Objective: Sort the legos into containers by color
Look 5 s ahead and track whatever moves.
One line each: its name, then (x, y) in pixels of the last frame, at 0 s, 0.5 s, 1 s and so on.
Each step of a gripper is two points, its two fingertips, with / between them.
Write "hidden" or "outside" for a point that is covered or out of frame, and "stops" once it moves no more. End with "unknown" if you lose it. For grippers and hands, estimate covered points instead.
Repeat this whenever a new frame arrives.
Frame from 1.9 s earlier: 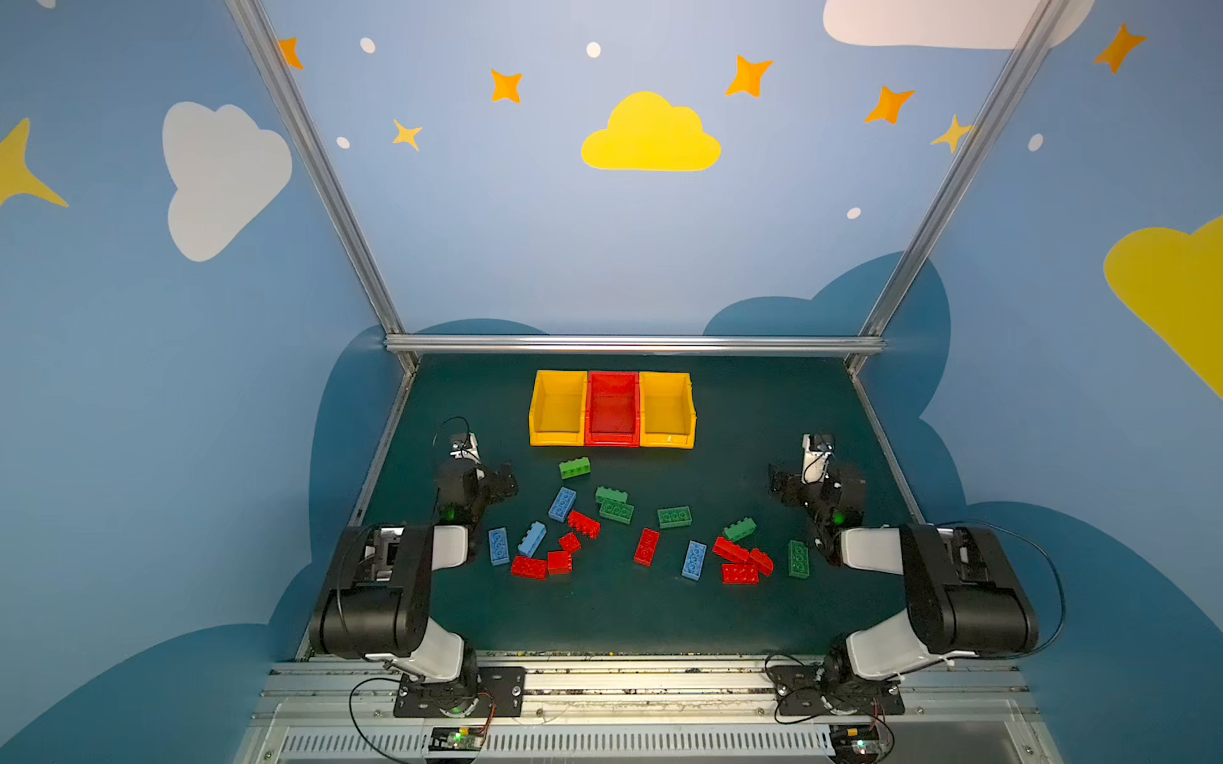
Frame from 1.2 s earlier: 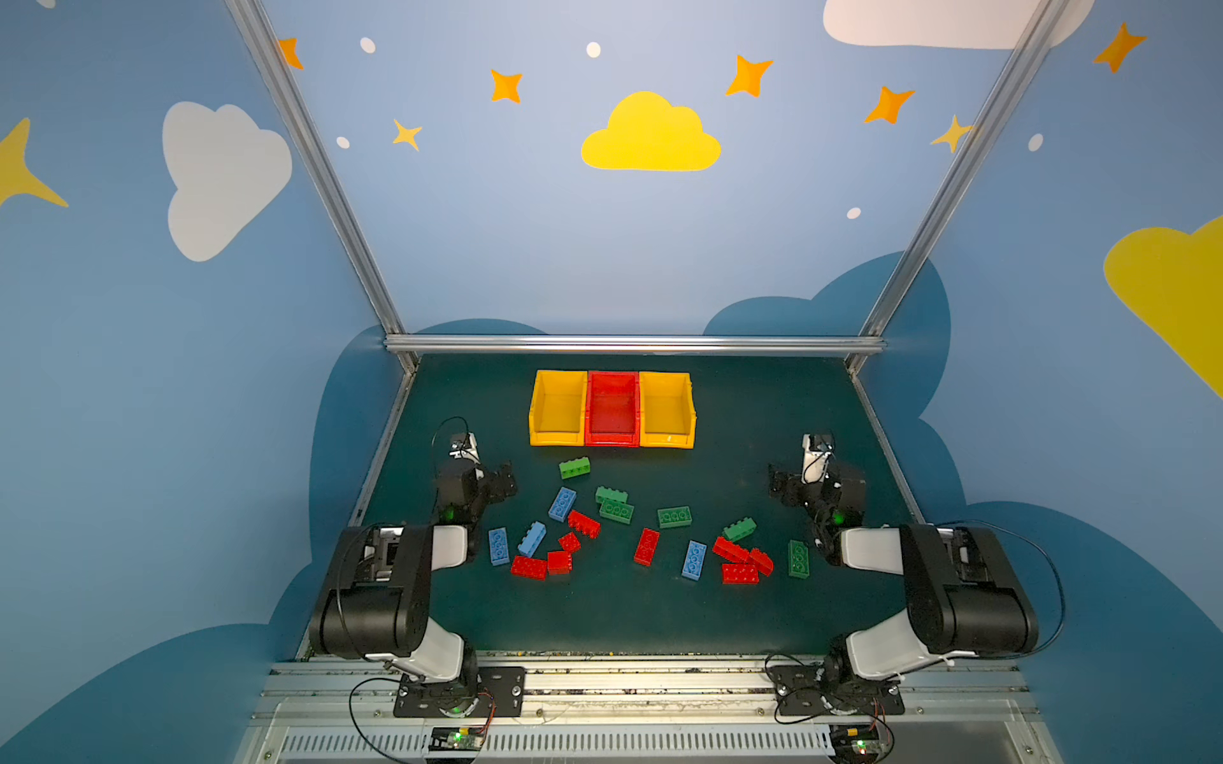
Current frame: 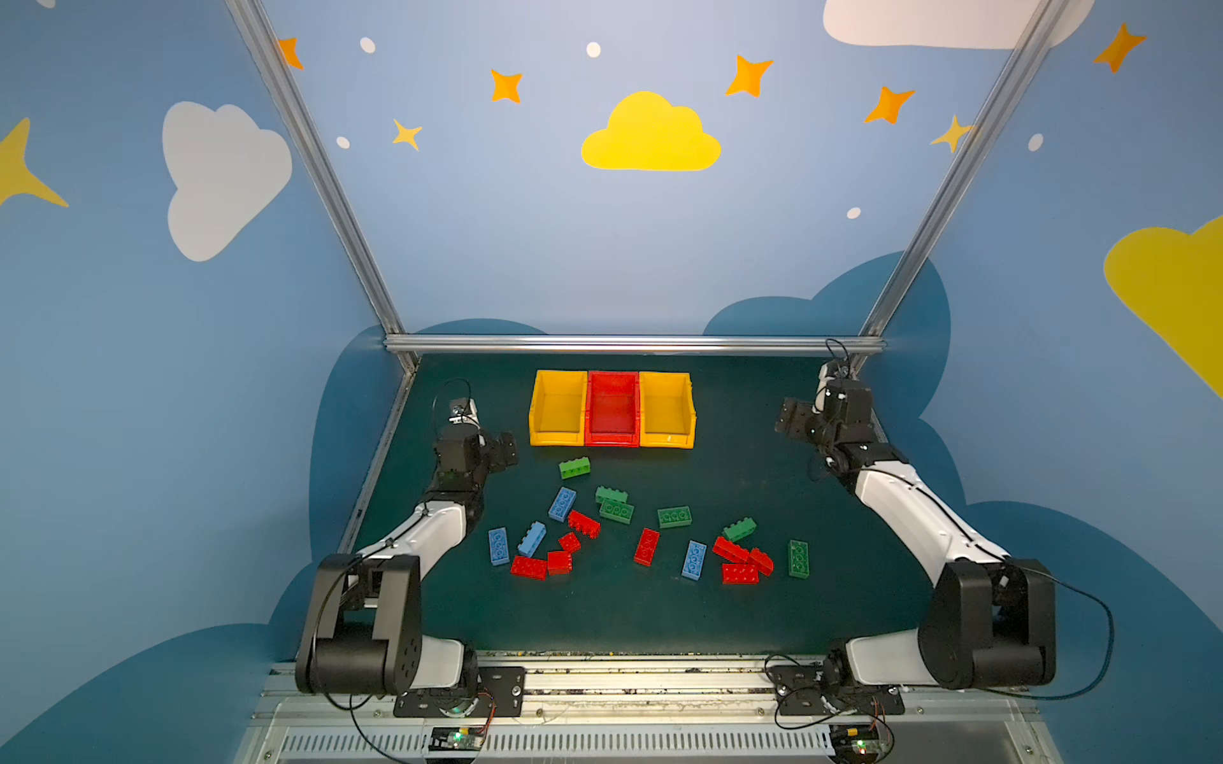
green lego brick: (799, 558) (799, 558) (799, 558) (796, 558) (789, 551) (762, 501) (688, 405) (671, 411) stops
left gripper: (512, 439)/(516, 462) (594, 456)/(594, 481) (634, 492)/(628, 520) (657, 514)/(648, 542) (655, 513)/(646, 542) (645, 509)/(637, 537) (630, 503)/(623, 532) (622, 500)/(616, 529) (628, 508)/(620, 540) (641, 531)/(632, 564) (641, 535)/(632, 567)
right gripper: (785, 403)/(778, 430) (776, 479)/(768, 506) (779, 514)/(790, 543) (781, 539)/(802, 565) (777, 539)/(798, 555) (751, 489)/(772, 503) (678, 396)/(697, 405) (667, 401)/(685, 411) (696, 419)/(699, 443) (726, 489)/(730, 518) (725, 505)/(737, 529)

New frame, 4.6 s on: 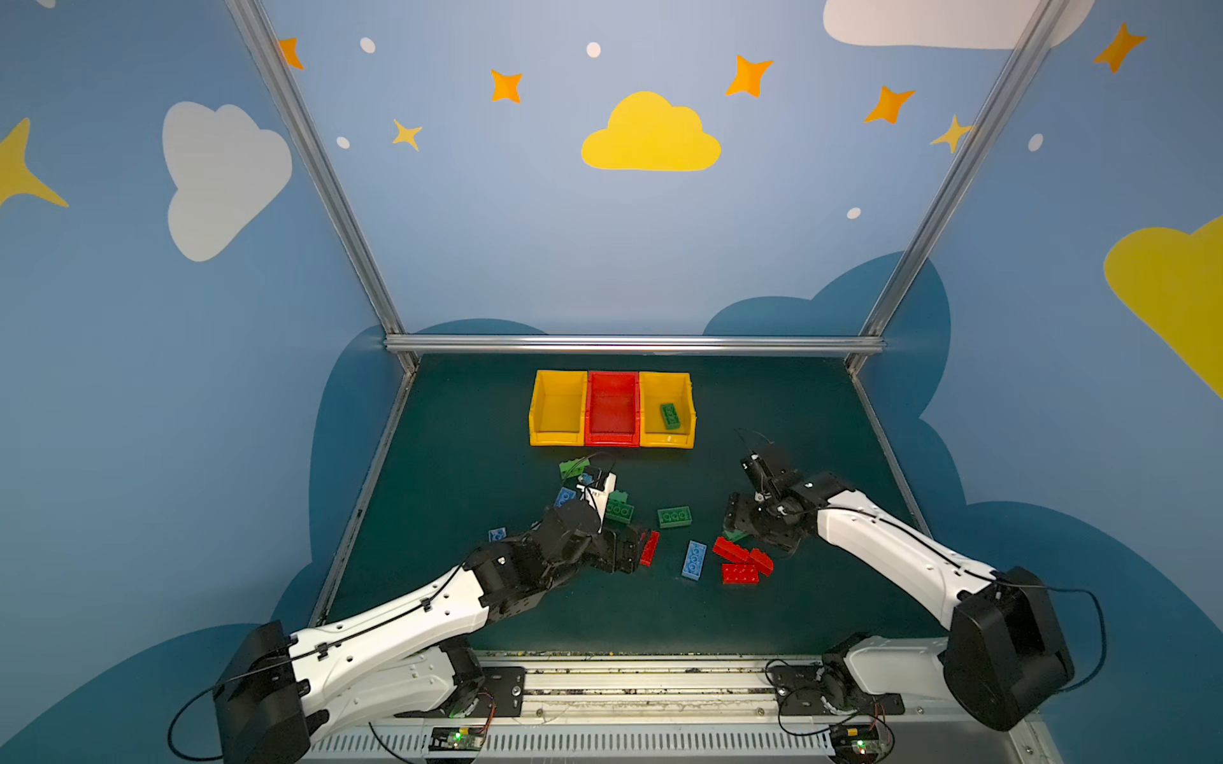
green lego brick: (740, 529) (733, 525) (727, 520) (694, 470) (654, 409) (653, 408) (652, 407) (652, 407) (652, 407) (652, 407) hidden
green lego brick: (675, 516) (675, 516) (675, 516) (675, 516) (675, 516) (675, 516) (675, 516) (675, 516) (672, 508) (668, 464) (662, 414)
left gripper: (644, 537)/(634, 569) (640, 534)/(631, 567) (635, 531)/(627, 564) (634, 518)/(626, 549) (633, 502)/(625, 531) (620, 518)/(613, 548) (608, 533)/(601, 565) (596, 548)/(589, 583) (596, 545)/(588, 580) (604, 528)/(597, 562) (612, 503)/(607, 534)
right gripper: (732, 506)/(738, 535) (723, 505)/(737, 527) (715, 504)/(736, 519) (682, 456)/(704, 468) (644, 395)/(665, 407) (647, 430)/(664, 446) (650, 464)/(662, 486) (654, 499)/(661, 525) (653, 497)/(660, 517) (649, 451)/(656, 470) (644, 394)/(649, 415)

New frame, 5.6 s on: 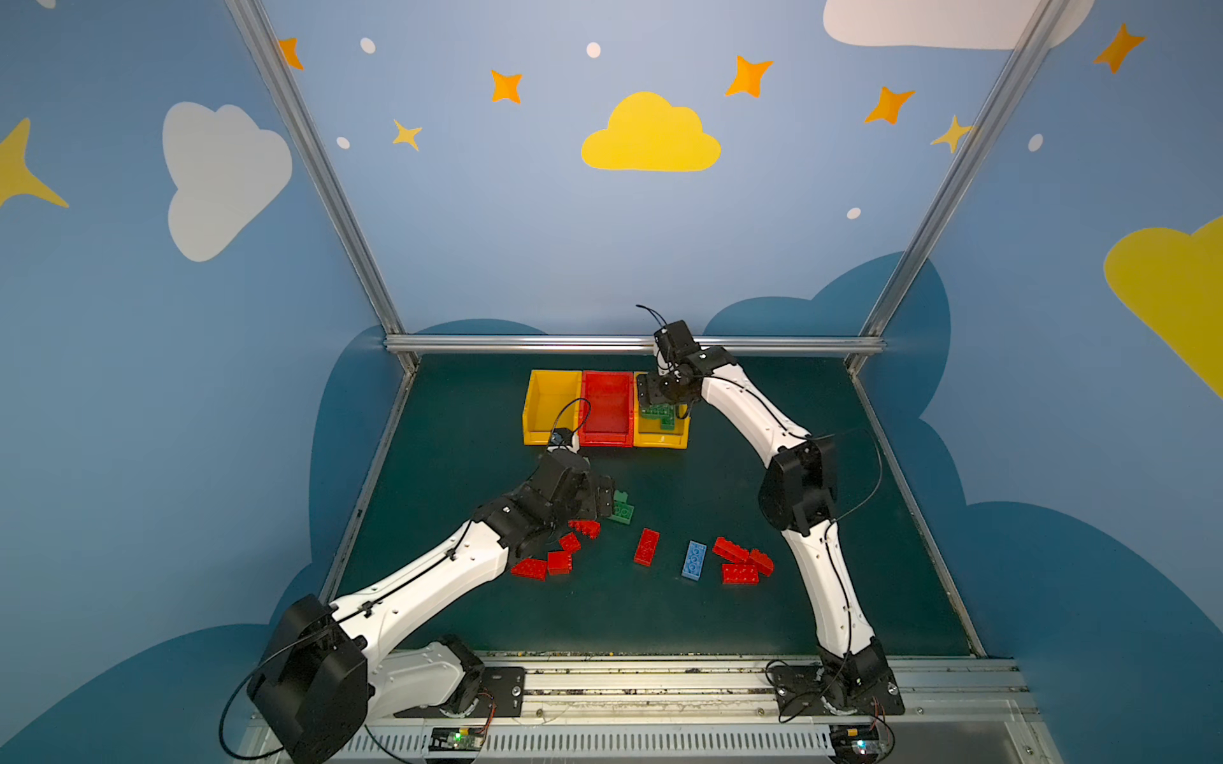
green lego brick: (611, 495) hidden hidden hidden (611, 495) hidden hidden hidden (661, 403) stops
left gripper: (615, 487)/(610, 516) (625, 490)/(618, 520) (634, 490)/(625, 520) (636, 483)/(626, 511) (633, 484)/(624, 507) (630, 487)/(624, 503) (635, 478)/(629, 493) (653, 437)/(647, 452) (671, 395)/(665, 411) (681, 384)/(674, 408) (653, 408)/(646, 435)
right gripper: (638, 380)/(642, 405) (684, 439)/(686, 467) (717, 484)/(719, 514) (720, 489)/(724, 520) (721, 489)/(725, 520) (724, 489)/(728, 520) (731, 490)/(733, 522) (742, 495)/(744, 528) (753, 500)/(755, 533) (756, 500)/(758, 533) (745, 505)/(747, 537)

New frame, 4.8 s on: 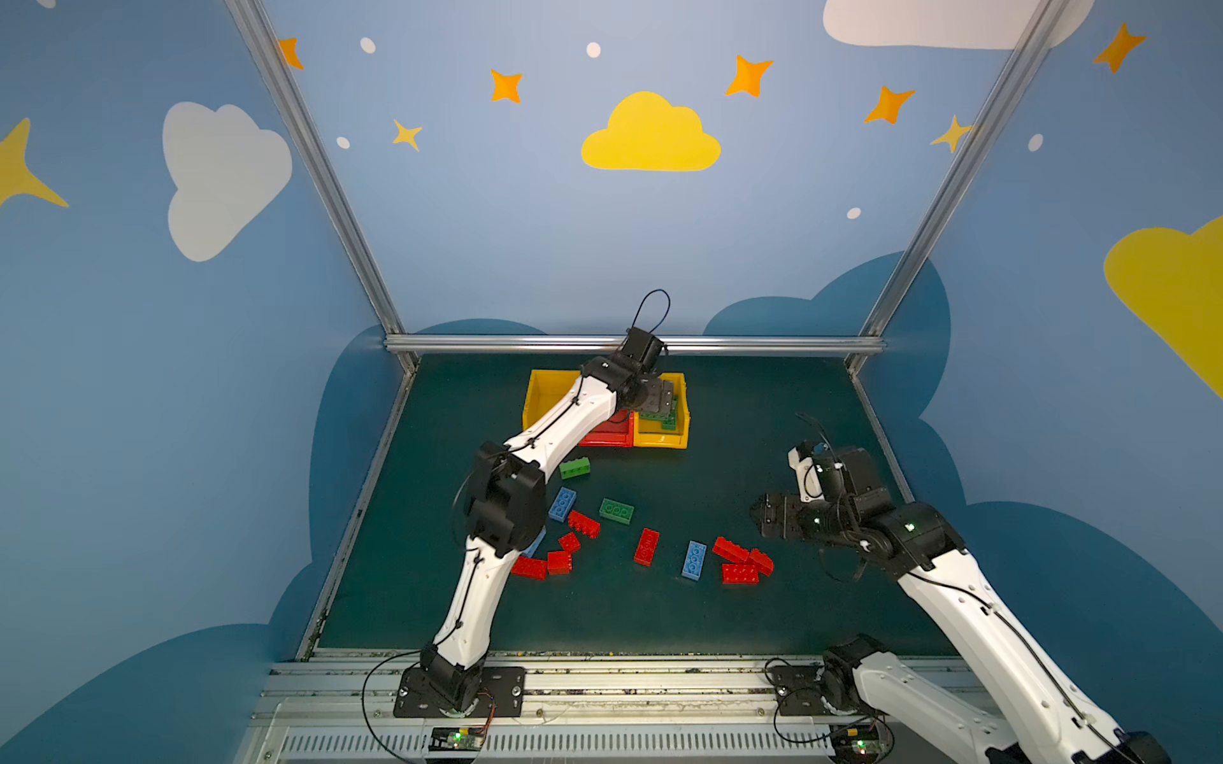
light green lego brick: (575, 466) hidden (575, 466) hidden hidden hidden hidden (657, 411) stops
left gripper: (673, 388)/(665, 416) (624, 438)/(617, 464) (605, 450)/(595, 475) (605, 452)/(589, 473) (599, 459)/(585, 476) (596, 460)/(585, 476) (632, 426)/(621, 441) (671, 397)/(661, 413) (682, 385)/(673, 406) (686, 384)/(676, 411) (661, 432)/(652, 461)
right gripper: (757, 500)/(759, 533) (727, 511)/(730, 544) (714, 510)/(717, 542) (712, 502)/(715, 534) (711, 497)/(715, 530) (711, 497)/(715, 529) (719, 495)/(723, 528) (738, 495)/(740, 529) (746, 494)/(748, 528) (752, 495)/(754, 529) (747, 509)/(750, 543)

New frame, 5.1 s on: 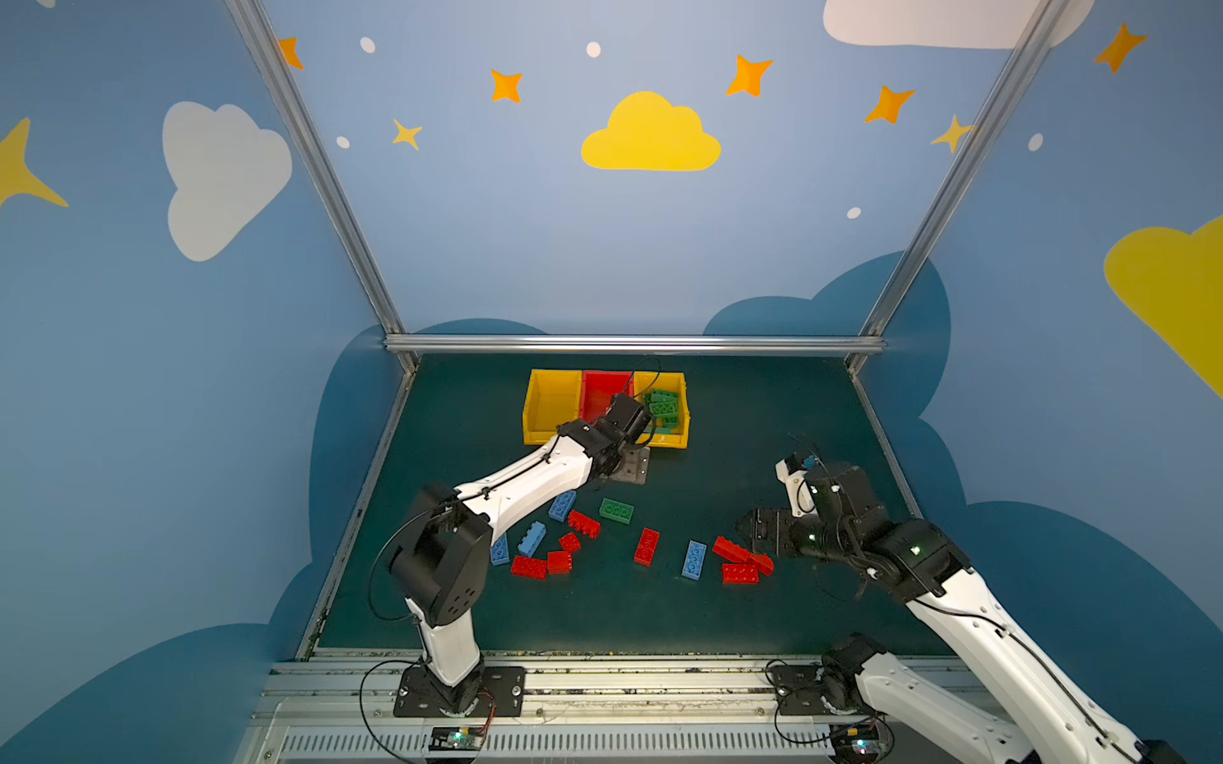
green lego brick: (617, 512) (617, 512) hidden hidden hidden hidden hidden (659, 418) stops
left gripper: (650, 455)/(640, 483) (643, 491)/(631, 522) (645, 496)/(634, 523) (633, 507)/(625, 524) (645, 484)/(637, 501) (684, 417)/(676, 435) (685, 400)/(676, 423) (682, 389)/(672, 417) (621, 458)/(613, 489) (592, 486)/(586, 516) (585, 492)/(578, 513)
right gripper: (741, 516)/(745, 550) (737, 535)/(741, 569) (736, 535)/(741, 571) (736, 539)/(741, 573) (736, 538)/(741, 573) (738, 532)/(741, 566) (738, 520)/(741, 554) (737, 508)/(741, 543) (725, 515)/(729, 549) (714, 525)/(720, 560) (708, 526)/(713, 561)

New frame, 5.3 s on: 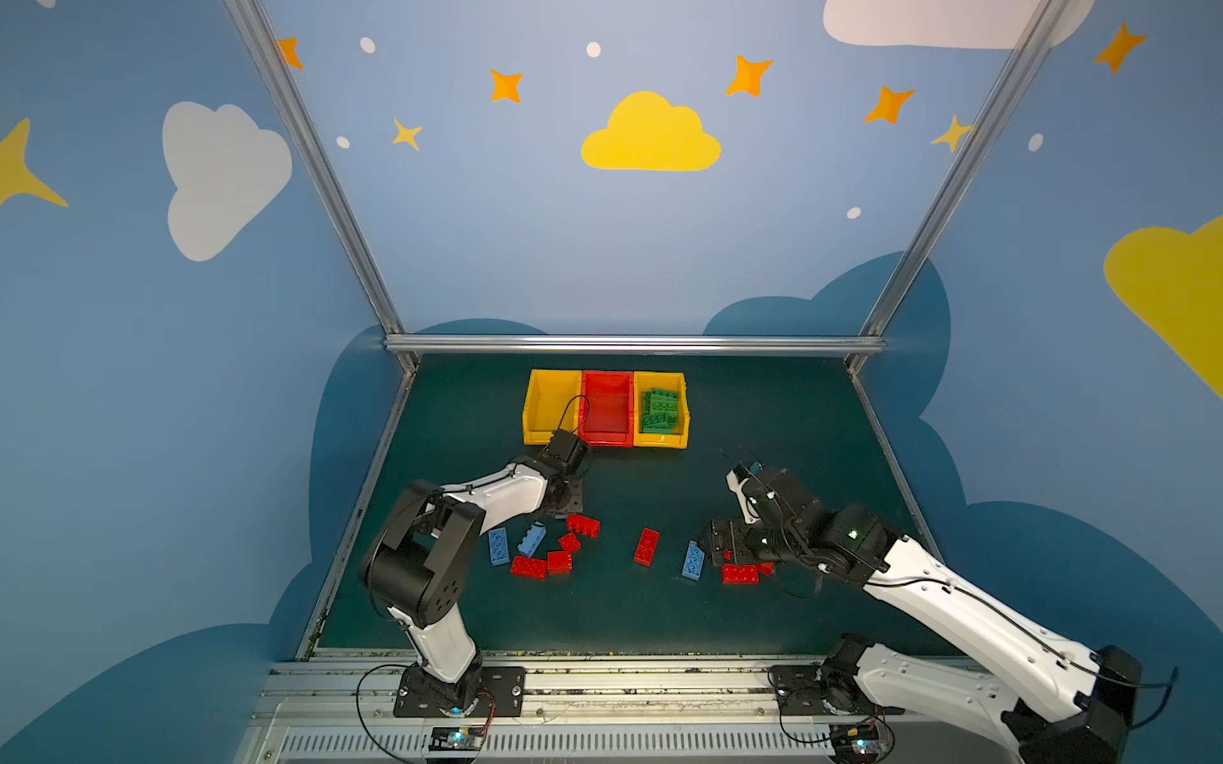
blue lego brick: (562, 504) hidden hidden hidden (617, 413) stops
blue lego brick: (531, 539) (531, 539) (531, 539) (531, 539) (531, 539) (531, 539) (531, 539) (533, 535) (550, 508) (566, 480) (577, 462)
left gripper: (581, 497)/(573, 512) (602, 442)/(593, 458) (631, 399)/(621, 414) (630, 394)/(621, 415) (622, 399)/(615, 426) (577, 469)/(571, 497) (563, 513)/(555, 539) (562, 523)/(552, 544) (575, 494)/(565, 513) (589, 465)/(578, 481) (598, 445)/(587, 460)
right gripper: (703, 527)/(709, 562) (703, 523)/(709, 557) (707, 514)/(713, 548) (709, 506)/(714, 539) (710, 500)/(714, 533) (705, 515)/(709, 547) (694, 534)/(702, 569) (689, 540)/(696, 576) (695, 537)/(702, 572) (701, 533)/(707, 568) (705, 531)/(711, 565)

